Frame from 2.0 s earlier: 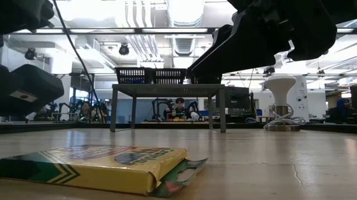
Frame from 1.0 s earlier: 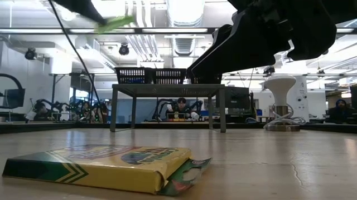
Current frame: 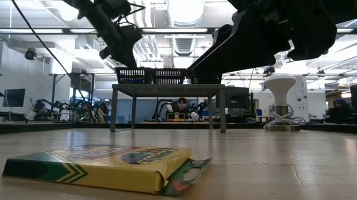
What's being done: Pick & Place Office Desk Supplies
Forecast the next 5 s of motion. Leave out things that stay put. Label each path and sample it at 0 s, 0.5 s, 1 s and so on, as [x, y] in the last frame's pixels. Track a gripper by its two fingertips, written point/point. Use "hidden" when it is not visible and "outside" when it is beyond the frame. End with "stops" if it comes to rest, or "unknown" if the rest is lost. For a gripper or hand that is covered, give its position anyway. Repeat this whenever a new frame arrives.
yellow Crayola crayon box: [104, 167] [104, 167] [104, 167] [104, 167] [101, 165] [97, 160] [104, 157] [128, 145] [156, 114] [165, 94] [168, 93]
robot's left gripper: [132, 69]/[134, 68] [141, 57]/[144, 53] [86, 37]/[72, 25] [39, 132]/[37, 131] [52, 160]/[52, 160] [63, 156]/[62, 156] [72, 151]/[71, 151] [79, 149]/[78, 149] [118, 54]/[117, 54] [161, 65]/[132, 46] [186, 91]/[127, 82]
robot's right gripper: [195, 73]/[189, 73] [196, 73]/[190, 73] [257, 62]/[213, 63] [245, 181]/[176, 131] [210, 184]/[156, 130] [171, 153]/[146, 111] [177, 153]/[151, 117] [190, 153]/[185, 148] [199, 70]/[199, 69] [195, 46]/[195, 46] [183, 31]/[183, 31]

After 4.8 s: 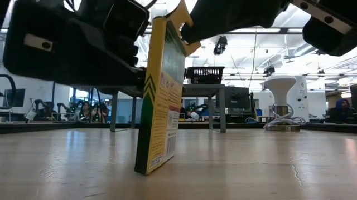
yellow Crayola crayon box: [163, 93] [175, 91] [186, 90] [187, 74] [178, 40] [175, 45] [175, 67] [173, 67] [176, 66] [172, 70] [172, 78]
robot's left gripper: [180, 93]/[132, 81] [176, 66]/[106, 55] [172, 71]/[152, 68] [183, 85]/[177, 83] [168, 11]/[168, 10] [169, 46]/[169, 46] [171, 63]/[171, 63] [169, 66]/[169, 66] [173, 63]/[173, 63] [163, 51]/[166, 51] [114, 47]/[117, 47]
robot's right gripper: [188, 37]/[188, 37] [182, 29]/[182, 29] [184, 40]/[183, 40] outside [252, 27]/[245, 21] [246, 24]/[242, 20] [247, 27]/[243, 23] [247, 27]/[243, 24] [247, 28]/[243, 25] [247, 29]/[243, 25] [243, 30]/[240, 26]

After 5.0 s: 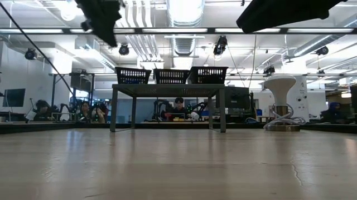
robot's left gripper: [114, 47]/[117, 47] [116, 78]/[116, 78] [122, 79]/[123, 79] [111, 75]/[111, 75] [108, 88]/[108, 88] [104, 82]/[104, 82] [114, 38]/[114, 38] [108, 37]/[108, 37] [115, 45]/[115, 45] [114, 50]/[114, 50] [106, 70]/[106, 69]
robot's right gripper: [243, 30]/[240, 26] [241, 31]/[238, 27] [226, 32]/[225, 30] [234, 57]/[234, 57] [226, 71]/[226, 71] [232, 60]/[232, 60] [269, 42]/[269, 42] [294, 26]/[293, 27] [292, 40]/[291, 41] [285, 48]/[285, 49] [276, 52]/[275, 53]

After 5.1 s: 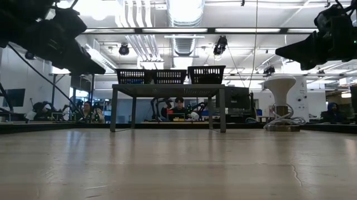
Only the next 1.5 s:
robot's left gripper: [105, 72]/[105, 72] [95, 78]/[95, 78] [91, 52]/[91, 52] [87, 47]/[87, 47]

